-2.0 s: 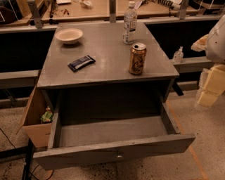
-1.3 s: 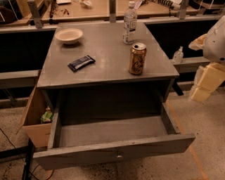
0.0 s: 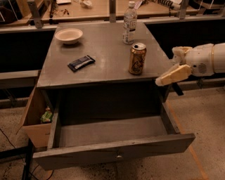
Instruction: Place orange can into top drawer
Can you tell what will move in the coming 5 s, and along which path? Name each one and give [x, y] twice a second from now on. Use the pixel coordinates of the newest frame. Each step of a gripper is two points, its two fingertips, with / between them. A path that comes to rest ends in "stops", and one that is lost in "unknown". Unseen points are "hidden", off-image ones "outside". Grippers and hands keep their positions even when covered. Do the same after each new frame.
orange can: [137, 59] [137, 59] [137, 59] [137, 59] [137, 59] [138, 58] [139, 55] [141, 53] [141, 57] [139, 66] [140, 69]
robot gripper with yellow fingers: [157, 82]/[173, 50] [147, 73]/[169, 48] [142, 67]/[169, 46] [137, 69]/[167, 48] [132, 68]/[162, 48] [128, 65]/[152, 49] [129, 59]/[139, 51] [131, 58]/[139, 50] [131, 62]/[139, 53] [130, 72]/[138, 61] [130, 75]/[138, 64]

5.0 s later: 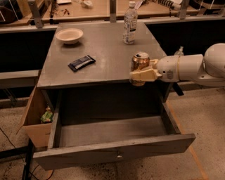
orange can: [140, 69] [131, 85] [125, 98] [119, 107] [114, 112] [110, 117] [108, 121] [109, 121] [113, 118] [115, 119] [116, 119]
robot gripper with yellow fingers: [130, 75]/[138, 64] [122, 93]/[128, 79] [118, 108]/[122, 91] [114, 119]/[116, 100] [110, 123]/[111, 105] [107, 128]/[107, 110] [106, 131]/[105, 113] [106, 131]/[105, 114] [109, 128]/[109, 111] [117, 134]/[119, 100] [125, 128]/[128, 99]

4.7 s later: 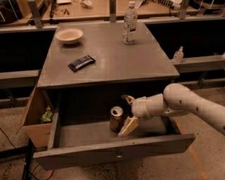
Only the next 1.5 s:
robot gripper with yellow fingers: [119, 135]/[122, 97] [128, 125]/[131, 100] [141, 109]/[142, 98] [152, 97]/[151, 94]

